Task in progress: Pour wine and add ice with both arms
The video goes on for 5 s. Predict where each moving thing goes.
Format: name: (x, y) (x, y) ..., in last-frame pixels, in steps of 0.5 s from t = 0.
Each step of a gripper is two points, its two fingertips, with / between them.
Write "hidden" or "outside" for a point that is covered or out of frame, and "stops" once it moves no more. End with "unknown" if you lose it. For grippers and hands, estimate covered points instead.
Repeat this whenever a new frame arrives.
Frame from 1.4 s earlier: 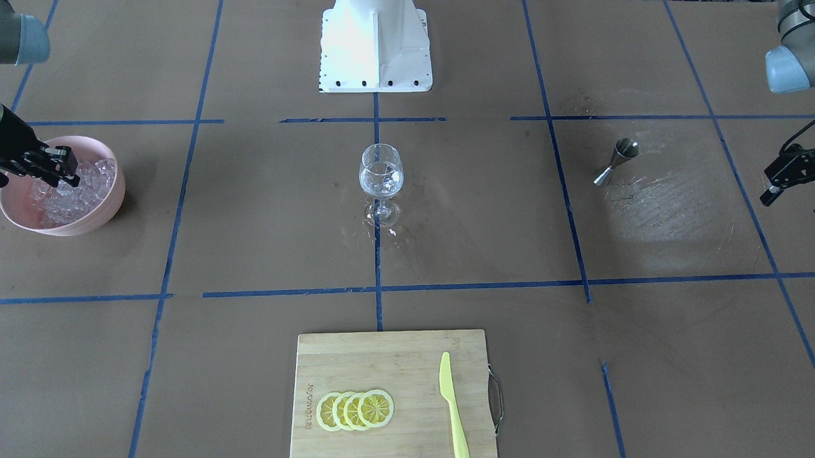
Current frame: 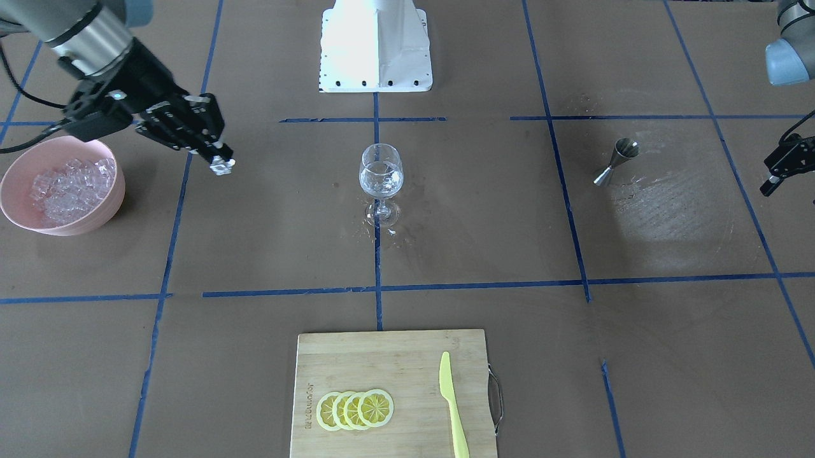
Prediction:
clear ice cube: (223, 165) (309, 156) (387, 149) (385, 159) (382, 170) (381, 177) stops
robot's left gripper: outside/(766, 194) outside/(766, 194) outside/(767, 194) outside/(767, 193) outside/(767, 191) (814, 199)/(766, 188) outside/(767, 189) outside/(779, 193) outside outside outside
robot's right gripper: (219, 160)/(208, 163) (376, 146)/(364, 148) (397, 142)/(385, 144) (389, 137)/(377, 138) (394, 135)/(374, 138) (372, 145)/(342, 148) (191, 202)/(159, 201) outside outside outside outside

